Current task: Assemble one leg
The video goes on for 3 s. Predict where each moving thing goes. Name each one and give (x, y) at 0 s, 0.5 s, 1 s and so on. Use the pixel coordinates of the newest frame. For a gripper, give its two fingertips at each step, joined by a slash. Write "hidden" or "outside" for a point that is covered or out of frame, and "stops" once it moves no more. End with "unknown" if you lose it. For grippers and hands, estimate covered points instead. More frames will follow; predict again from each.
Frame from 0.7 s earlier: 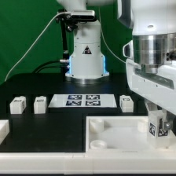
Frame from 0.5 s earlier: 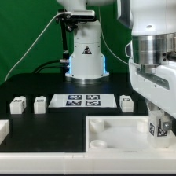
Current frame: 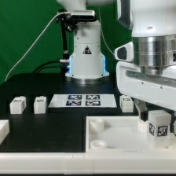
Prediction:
white table leg with markers: (159, 129) (159, 129) (159, 129) (159, 129) (154, 129) (141, 128) (142, 128)
white square tabletop: (128, 137) (128, 137) (128, 137) (128, 137) (123, 135) (113, 131) (114, 134)
robot gripper: (144, 121)/(174, 134) (138, 124)/(174, 129) (139, 126)/(174, 123) (146, 125)/(173, 123) (142, 122)/(166, 125) (131, 118)/(153, 128) (125, 117)/(156, 132)

